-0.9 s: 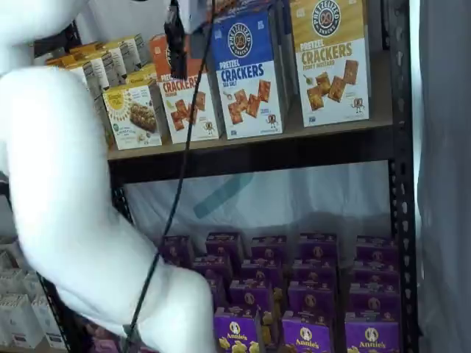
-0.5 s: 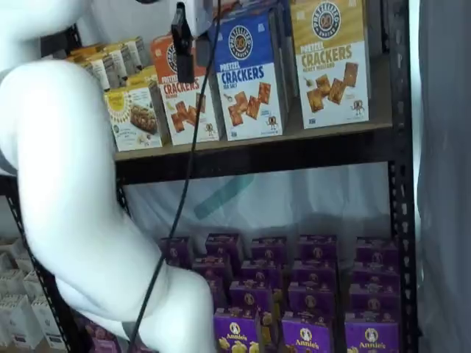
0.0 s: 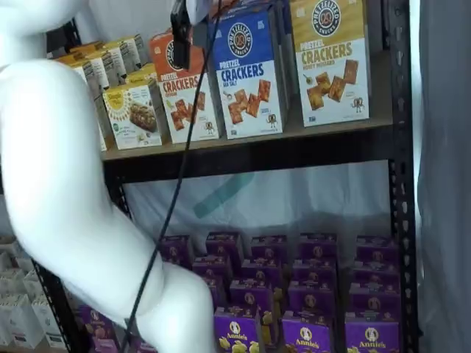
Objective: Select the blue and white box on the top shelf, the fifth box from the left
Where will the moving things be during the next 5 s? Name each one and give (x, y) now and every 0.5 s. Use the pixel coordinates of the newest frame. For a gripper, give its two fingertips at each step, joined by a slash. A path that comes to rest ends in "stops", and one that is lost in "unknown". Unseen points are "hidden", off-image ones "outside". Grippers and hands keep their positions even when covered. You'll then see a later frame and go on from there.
robot gripper: (182, 68)/(200, 46) (180, 50)/(199, 26) (188, 38)/(206, 15) (199, 32)/(216, 9) (210, 32)/(226, 9) (220, 35)/(234, 12) (228, 38)/(240, 14) (233, 44)/(245, 19) (236, 49)/(247, 24) (237, 52)/(245, 31) (237, 53)/(244, 38)

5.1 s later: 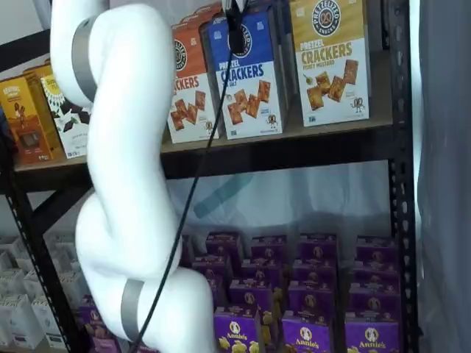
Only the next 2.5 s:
blue and white pretzel crackers box: (248, 76) (247, 76) (245, 74) (239, 77) (232, 88) (229, 103)
robot gripper: (237, 53)/(244, 40) (237, 54)/(243, 41) (233, 50)/(240, 37) (227, 52)/(234, 39) (219, 61)/(226, 48) (215, 77)/(222, 62)

